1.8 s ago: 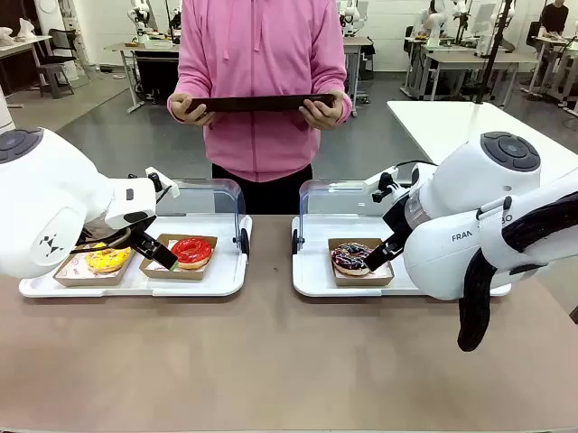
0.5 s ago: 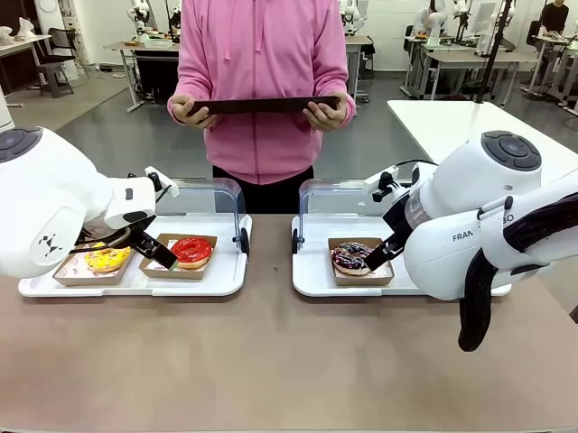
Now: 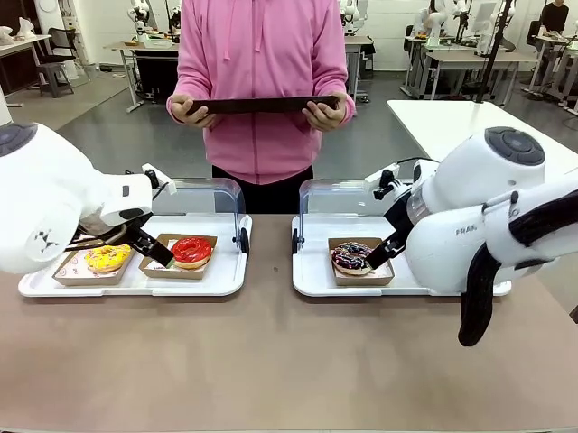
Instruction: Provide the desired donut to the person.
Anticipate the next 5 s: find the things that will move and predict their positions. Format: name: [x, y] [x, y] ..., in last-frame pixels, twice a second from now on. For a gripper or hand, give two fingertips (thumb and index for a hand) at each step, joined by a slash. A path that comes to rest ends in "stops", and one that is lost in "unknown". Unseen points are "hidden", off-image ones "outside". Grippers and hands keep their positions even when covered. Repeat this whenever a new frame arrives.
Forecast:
dark brown serving tray: [262, 105] [262, 105] [262, 105] [262, 105] [261, 104] [261, 104] [261, 105] [261, 107] [275, 108] [273, 107] [267, 107]
hand on the left: [191, 102]/[207, 108] [191, 102]/[207, 108] [191, 102]/[208, 108] [191, 102]/[208, 108] [191, 101]/[207, 108] [191, 101]/[207, 109] [191, 103]/[207, 110] [192, 106]/[206, 112] [205, 107]/[219, 113] [204, 105]/[217, 111] [198, 104]/[212, 110]
hand on the right: [338, 99]/[318, 105] [338, 99]/[318, 105] [339, 99]/[319, 105] [339, 99]/[319, 104] [338, 99]/[318, 104] [338, 98]/[318, 104] [341, 116]/[330, 125] [350, 161]/[359, 180] stops
robot's left gripper: [171, 264]/[142, 244] [97, 236]/[81, 216] [23, 223]/[14, 200] [17, 197]/[3, 177] [18, 190]/[4, 170] stops
robot's right gripper: [401, 243]/[371, 264] [462, 213]/[448, 237] [521, 191]/[511, 217] [516, 176]/[506, 201] [511, 169]/[501, 195] [507, 168]/[497, 194] [509, 169]/[499, 195] [510, 169]/[499, 195] [510, 169]/[499, 195] [510, 169]/[499, 195] [460, 170]/[454, 204]

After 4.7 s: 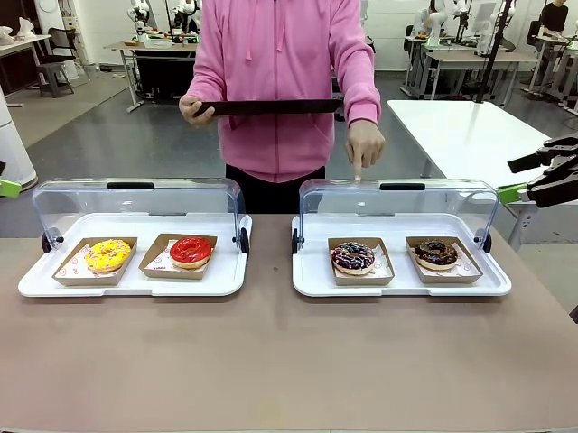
robot's right gripper: [507, 168]/[497, 196] [407, 202]/[405, 238] [382, 221]/[385, 254] [386, 248]/[391, 280] [385, 262]/[391, 294] [383, 264]/[387, 288] [381, 273]/[384, 288] [384, 287]/[385, 290] [385, 288]/[385, 289] [384, 279]/[385, 279] [383, 269]/[383, 270]

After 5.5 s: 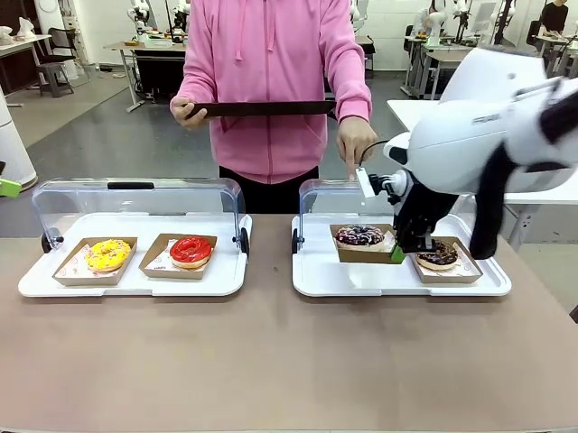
sprinkled donut in cardboard box: [366, 244] [384, 211] [381, 157] [383, 158] [383, 158] [383, 158] [383, 158] [383, 158] [382, 158] [324, 147] [318, 152]
dark brown serving tray: [261, 108] [256, 111] [258, 118] [253, 119] [250, 120] [258, 135] [269, 165] stops
hand on the left: [192, 106]/[206, 111] [183, 108]/[198, 114] [195, 116]/[199, 129] [191, 116]/[193, 129] [185, 112]/[190, 132] [188, 123]/[184, 142] [180, 149]/[181, 166] stops
hand on the right: [342, 159]/[351, 179] [336, 101]/[320, 120] [325, 114]/[324, 132] [323, 114]/[320, 132] [321, 116]/[320, 133] [339, 124]/[340, 141] [360, 148]/[359, 166] [360, 149]/[359, 167] [357, 153]/[359, 169] [356, 156]/[359, 170] [356, 157]/[360, 171]
robot's right gripper: [395, 258]/[395, 259] [429, 235]/[429, 236] [424, 178]/[425, 179] [428, 180]/[428, 181] [428, 180]/[428, 181] [428, 180]/[428, 181] [428, 180]/[428, 181] [428, 180]/[428, 181] [428, 180]/[428, 181] [356, 163]/[356, 164] [330, 165]/[330, 165]

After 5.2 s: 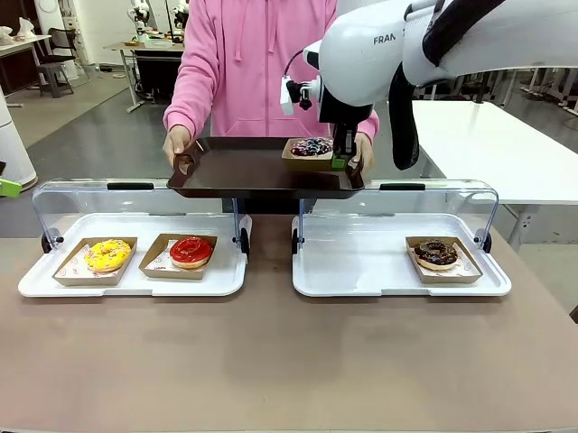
sprinkled donut in cardboard box: [315, 154] [318, 153] [315, 158] [313, 161] [311, 152] [307, 140] [302, 132] stops
dark brown serving tray: [266, 167] [266, 167] [266, 167] [266, 166] [266, 157] [264, 145] [262, 135] stops
hand on the left: [179, 151]/[182, 168] [179, 151]/[182, 168] [179, 151]/[182, 168] [179, 149]/[182, 167] [180, 141]/[181, 159] [184, 131]/[183, 149] [187, 122]/[186, 141] stops
hand on the right: [356, 158]/[360, 171] [356, 158]/[360, 171] [355, 159]/[360, 171] [355, 157]/[360, 170] [353, 146]/[358, 163] [350, 134]/[350, 151] [344, 125]/[342, 142] [328, 123]/[334, 141] stops
robot's right gripper: [336, 164]/[336, 165] [338, 164]/[338, 165] [334, 162]/[334, 173] [328, 152]/[329, 171] [327, 146]/[329, 174] [328, 140]/[330, 167] [327, 142]/[329, 169] [329, 141]/[330, 168] [429, 125]/[430, 152] [528, 148]/[528, 179] [540, 162]/[534, 195]

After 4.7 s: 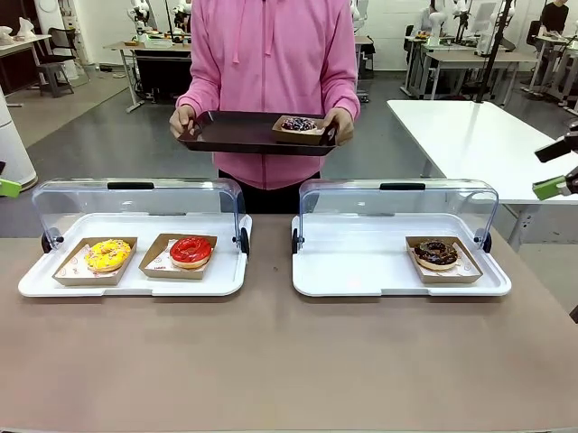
sprinkled donut in cardboard box: [301, 130] [301, 130] [299, 129] [297, 128] [294, 128] [289, 130] [279, 128] [269, 129] [285, 127] [299, 127] [306, 127]
dark brown serving tray: [258, 133] [258, 133] [257, 132] [255, 131] [253, 132] [248, 133] [237, 130] [226, 131] [242, 130] [259, 130] [267, 130]
hand on the left: [185, 123]/[184, 139] [185, 123]/[184, 139] [186, 122]/[184, 139] [187, 123]/[180, 142] [186, 127]/[176, 142] [181, 128]/[173, 141] [171, 123]/[165, 136] [160, 122]/[152, 135] [175, 124]/[166, 137] [191, 123]/[183, 138] [198, 123]/[191, 138]
hand on the right: [325, 124]/[337, 142] [324, 124]/[337, 142] [323, 123]/[336, 140] [321, 122]/[334, 139] [319, 123]/[331, 140] [371, 136]/[389, 147] [414, 160]/[438, 172] [420, 164]/[445, 178] [422, 162]/[445, 178] stops
robot's right gripper: [537, 158]/[535, 191] [543, 154]/[535, 188] [535, 140]/[526, 174] [533, 139]/[524, 173] [533, 139]/[524, 173] [533, 139]/[524, 173] [533, 139]/[524, 173] [533, 139]/[524, 173] [533, 139]/[524, 173] [533, 139]/[524, 173] [516, 158]/[512, 196]

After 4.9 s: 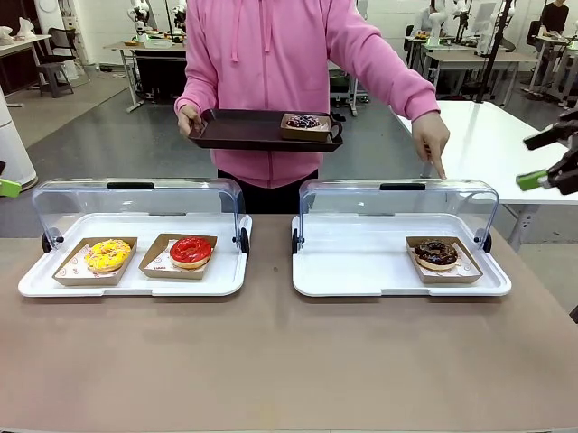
chocolate donut in cardboard box: [443, 260] [443, 260] [443, 260] [443, 260] [443, 260] [443, 259] [443, 254] [441, 252] [457, 235] [469, 216] [482, 198]
hand on the right: [424, 161]/[444, 178] [425, 161]/[444, 178] [425, 161]/[444, 178] [425, 161]/[444, 178] [424, 162]/[444, 178] [424, 162]/[445, 178] [427, 162]/[445, 178] [427, 162]/[445, 178] [380, 142]/[397, 146] [365, 137]/[378, 147] [350, 133]/[359, 148]
robot's right gripper: [526, 147]/[518, 182] [491, 212]/[502, 251] [474, 235]/[483, 271] [460, 247]/[470, 281] [464, 263]/[470, 278] [466, 270]/[467, 273] [466, 274]/[466, 275] [466, 269]/[466, 269] [491, 256]/[491, 256] [544, 212]/[545, 213] [538, 207]/[538, 208]

